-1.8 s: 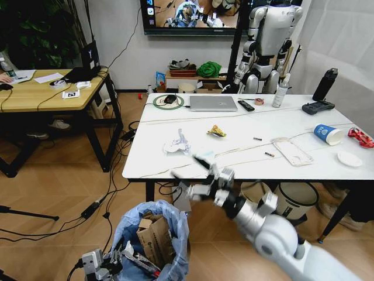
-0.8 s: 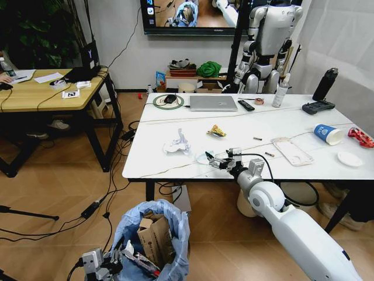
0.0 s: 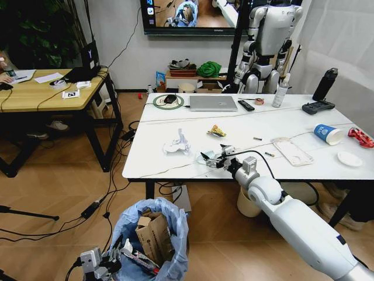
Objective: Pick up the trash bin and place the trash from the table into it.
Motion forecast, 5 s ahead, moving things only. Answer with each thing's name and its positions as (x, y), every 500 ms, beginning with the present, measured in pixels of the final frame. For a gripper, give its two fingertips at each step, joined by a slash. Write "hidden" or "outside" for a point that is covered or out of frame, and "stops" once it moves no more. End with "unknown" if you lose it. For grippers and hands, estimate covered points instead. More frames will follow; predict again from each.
light blue face mask: (205, 157) (205, 157) (206, 157) (206, 157) (205, 157) (203, 157) (201, 157) (185, 181) (160, 220) (152, 248) (155, 256)
robot's right gripper: (222, 147)/(206, 154) (216, 150)/(201, 159) (213, 148)/(198, 158) (217, 149)/(202, 159) (212, 149)/(202, 155) (208, 152)/(206, 154) (211, 149)/(211, 149) (184, 162)/(184, 162) (158, 218)/(158, 218) (161, 220)/(157, 231) (185, 155)/(170, 171)

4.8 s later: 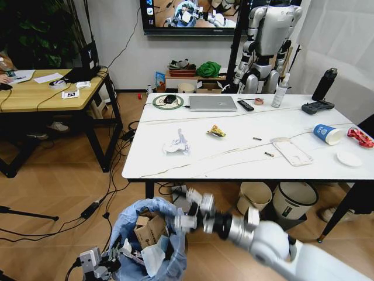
crumpled white paper: (178, 145) (178, 145) (178, 145) (178, 145) (176, 146) (167, 154) (148, 173) (139, 209) (146, 238) (153, 246) (153, 247)
robot's right gripper: (169, 191)/(160, 209) (202, 131)/(184, 138) (192, 139)/(175, 144) (193, 141)/(178, 145) (187, 144)/(181, 146) (185, 146)/(185, 146) (176, 153)/(176, 153) (148, 213)/(148, 213) (160, 205)/(153, 217) (198, 143)/(181, 155) (231, 125)/(215, 130)

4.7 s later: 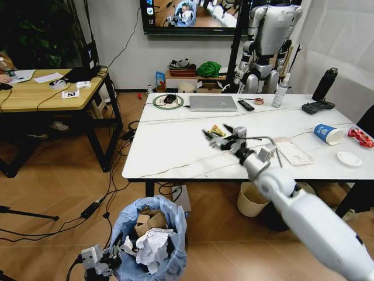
crumpled white paper: (154, 247) (153, 247) (152, 247) (152, 246) (151, 246) (150, 246) (150, 245) (150, 244) (150, 247) (149, 250) (149, 255)
yellow snack wrapper: (216, 132) (216, 132) (216, 132) (217, 131) (217, 130) (197, 148) (165, 178) (140, 203) (153, 215) (156, 223) (159, 228)
robot's right gripper: (221, 126)/(204, 132) (229, 128)/(213, 132) (228, 130)/(213, 134) (224, 131)/(215, 134) (220, 134)/(219, 134) (211, 119)/(211, 119) (146, 183)/(146, 183) (147, 204)/(145, 208) (155, 195)/(147, 213) (202, 126)/(186, 139) (277, 131)/(259, 131)

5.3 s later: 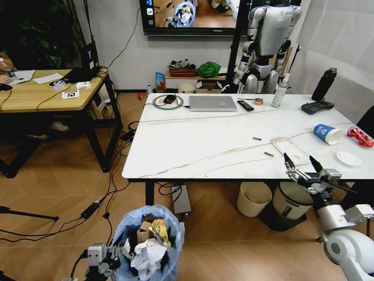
trash bin with blue liner: (148, 248) (150, 247) (153, 248) (160, 251) (164, 253) (165, 251) (166, 251) (167, 252) (168, 253) (171, 254) (170, 255)
crumpled white paper: (148, 258) (151, 256) (154, 258) (160, 262) (164, 265) (165, 262) (166, 262) (168, 263) (168, 265) (171, 268) (170, 270)
yellow snack wrapper: (160, 232) (161, 230) (164, 232) (171, 237) (175, 240) (175, 237) (176, 237) (177, 238) (178, 240) (182, 244) (181, 245)
clear plastic tray: (292, 151) (292, 151) (292, 151) (292, 151) (292, 151) (292, 151) (290, 152) (284, 152) (278, 152) (271, 152) (269, 152)
small battery: (269, 155) (269, 155) (269, 155) (269, 155) (269, 155) (269, 155) (267, 155) (261, 155) (254, 155) (248, 155) (246, 155)
robot's left gripper: (120, 235)/(120, 235) (122, 235)/(122, 235) (124, 238)/(125, 238) (133, 241)/(133, 241) (136, 243)/(136, 243) (135, 242)/(135, 242) (137, 243)/(137, 243) (138, 243)/(138, 243) (139, 245)/(139, 245) (142, 246)/(142, 246) (141, 248)/(141, 248)
robot's right gripper: (309, 157)/(287, 156) (307, 168)/(287, 166) (304, 174)/(285, 171) (318, 176)/(298, 173) (327, 180)/(307, 176) (326, 178)/(305, 175) (326, 178)/(306, 175) (327, 177)/(307, 175) (335, 179)/(314, 176) (344, 184)/(323, 180) (342, 182)/(320, 179)

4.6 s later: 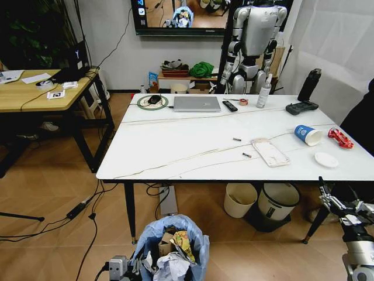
trash bin with blue liner: (171, 255) (169, 256) (165, 253) (157, 251) (155, 248) (155, 248) (155, 247) (156, 246) (161, 242) (160, 240) (156, 240)
crumpled white paper: (171, 269) (169, 270) (165, 266) (158, 263) (157, 260) (157, 259) (157, 259) (158, 257) (163, 253) (162, 249) (159, 250)
yellow snack wrapper: (182, 245) (180, 245) (176, 242) (168, 237) (166, 234) (166, 233) (166, 232) (168, 230) (172, 226) (171, 223) (167, 223)
clear plastic tray: (270, 152) (269, 152) (268, 152) (268, 152) (268, 152) (268, 152) (268, 151) (269, 144) (236, 148) (178, 185) (149, 213)
robot's left gripper: (142, 247)/(142, 247) (140, 248)/(140, 248) (136, 247)/(136, 247) (127, 245)/(127, 245) (125, 242)/(125, 242) (125, 241)/(126, 241) (125, 240)/(125, 240) (126, 239)/(126, 239) (136, 233)/(136, 233) (131, 232)/(131, 232) (127, 233)/(127, 233)
robot's right gripper: (345, 184)/(323, 180) (342, 182)/(320, 179) (334, 159)/(309, 161) (291, 148)/(271, 157) (287, 152)/(268, 161) (284, 153)/(269, 160) (277, 156)/(272, 158) (276, 156)/(276, 156) (268, 139)/(268, 139) (191, 193)/(191, 193) (171, 217)/(171, 217)

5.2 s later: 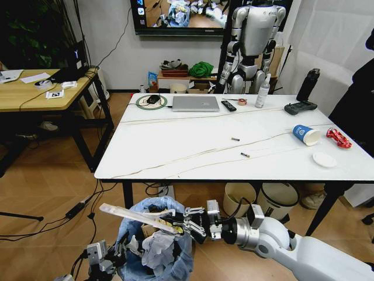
crumpled white paper: (158, 251) (157, 250) (156, 249) (159, 249) (161, 248) (163, 249) stops
clear plastic tray: (142, 218) (146, 226) (150, 234) (147, 245) (147, 250) (149, 251) (150, 250) stops
small battery: (245, 155) (245, 155) (245, 155) (245, 155) (245, 155) (245, 155) (245, 155) (245, 155) (245, 155) (245, 154) (229, 151)
robot's right gripper: (164, 217)/(164, 217) (168, 224)/(168, 225) (172, 233)/(172, 233) (175, 230)/(173, 241) (181, 203)/(175, 232) (248, 120)/(232, 128) (253, 149)/(240, 156) (258, 153)/(245, 159) (255, 152)/(245, 157) (250, 157)/(247, 159) (243, 152)/(243, 152)

